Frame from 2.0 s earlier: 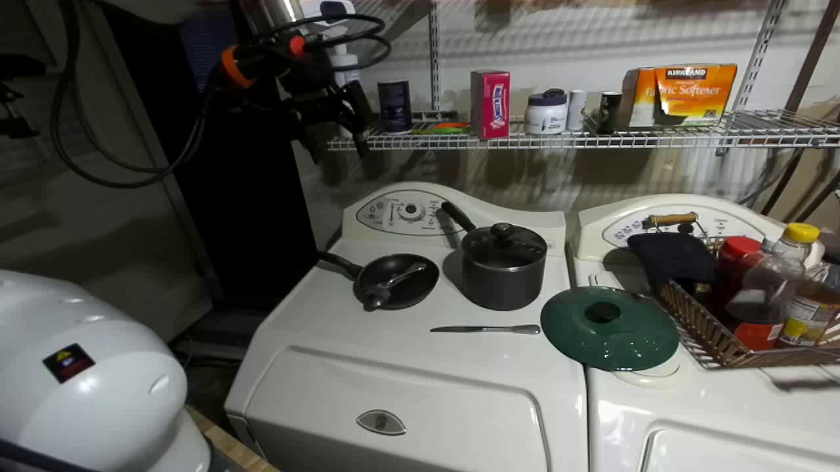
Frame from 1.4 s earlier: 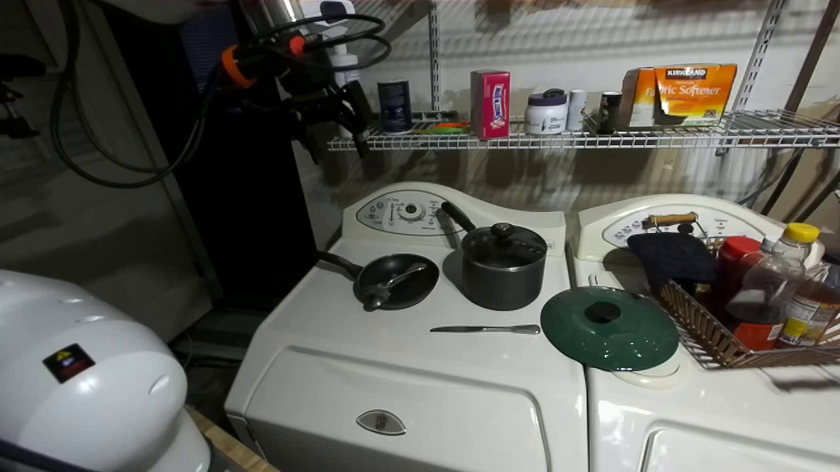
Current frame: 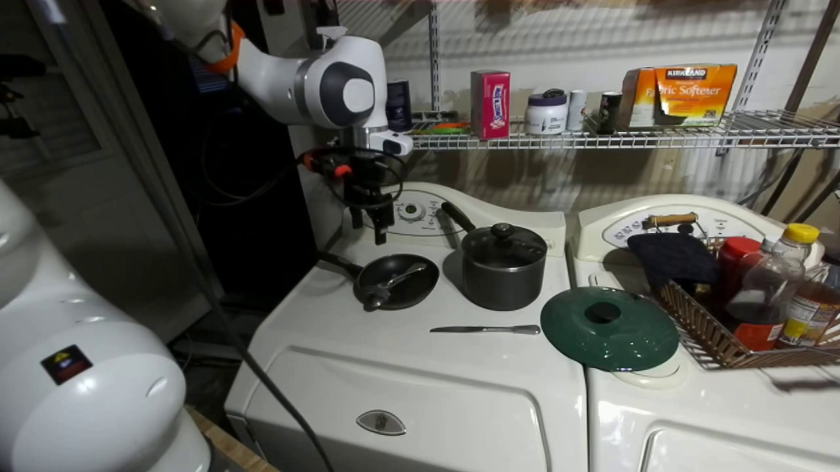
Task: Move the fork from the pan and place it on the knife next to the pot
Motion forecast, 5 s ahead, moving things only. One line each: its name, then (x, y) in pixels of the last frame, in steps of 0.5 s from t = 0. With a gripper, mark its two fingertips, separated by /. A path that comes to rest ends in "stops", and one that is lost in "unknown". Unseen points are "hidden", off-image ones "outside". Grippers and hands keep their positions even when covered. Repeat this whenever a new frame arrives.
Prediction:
gripper: (381, 242)/(360, 228) (387, 260)/(371, 247) (387, 266)/(372, 252) (386, 267)/(370, 254) (386, 271)/(377, 264) (397, 273)/(388, 266) (400, 278)/(393, 272) (402, 278)/(394, 273) (398, 277)/(392, 273) (393, 276)/(386, 271) (390, 278)/(383, 273)

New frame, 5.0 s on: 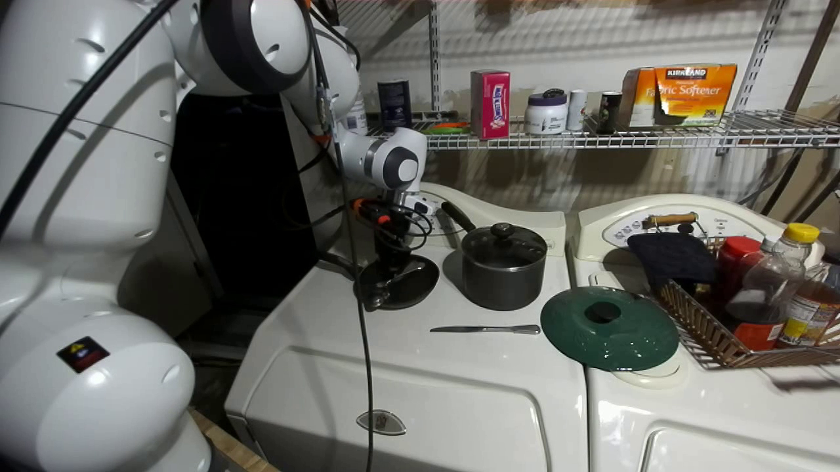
gripper: (390, 278)/(383, 273) (392, 280)/(385, 274) (395, 281)/(387, 274) (395, 281)/(389, 276) (393, 280)/(391, 278) (390, 274)/(389, 273) (390, 259)/(389, 259) (395, 264)/(392, 262) (406, 275)/(393, 266) stops

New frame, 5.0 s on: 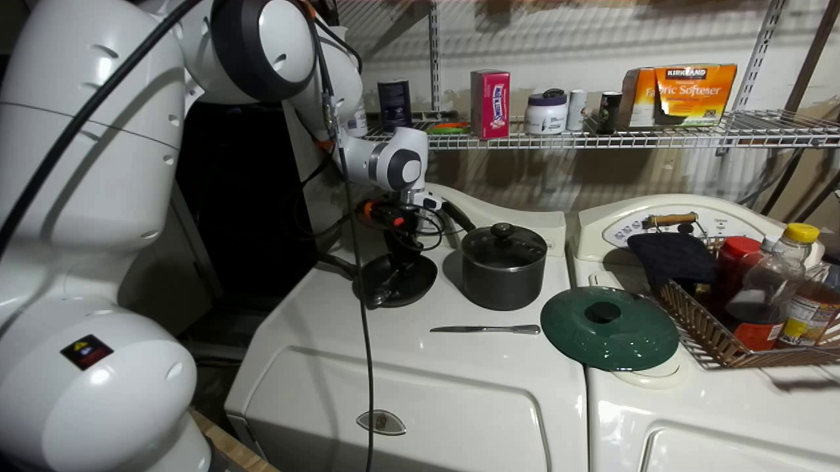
silver fork: (392, 278) (391, 276) (390, 274) (386, 265) (384, 257) (385, 255) (398, 257) (423, 274) (441, 291) (456, 303) (463, 304)
gripper: (403, 271)/(399, 269) (402, 270)/(399, 268) (400, 269)/(398, 268) (397, 262)/(396, 261) (397, 251)/(396, 250) (398, 252)/(398, 251) (414, 259)/(414, 257) (441, 278)/(440, 276) (458, 295)/(458, 293) (470, 307)/(470, 305) (480, 309)/(480, 307)

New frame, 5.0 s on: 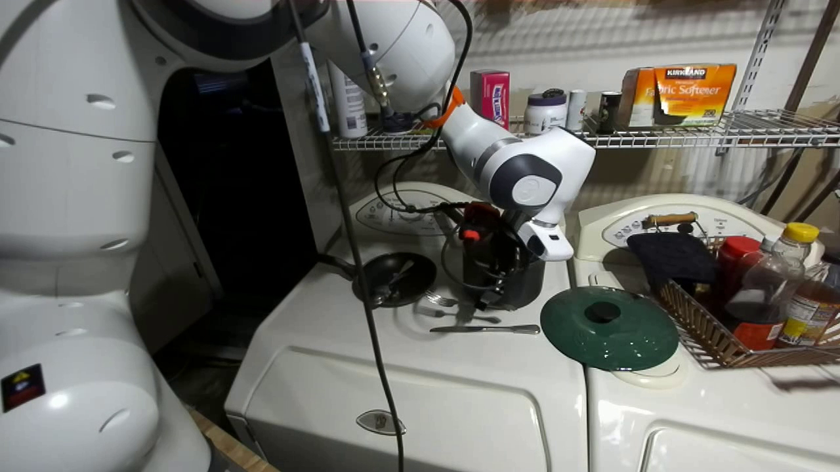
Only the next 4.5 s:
silver fork: (463, 304) (465, 304) (466, 308) (466, 317) stops
gripper: (480, 309)/(480, 307) (477, 313)/(478, 311) (472, 317)/(474, 315) (467, 325)/(469, 323) (469, 330)/(472, 328) (463, 331)/(472, 327) (447, 331)/(470, 318) (430, 337)/(457, 319) (392, 300)/(410, 281) (343, 234)/(353, 225)

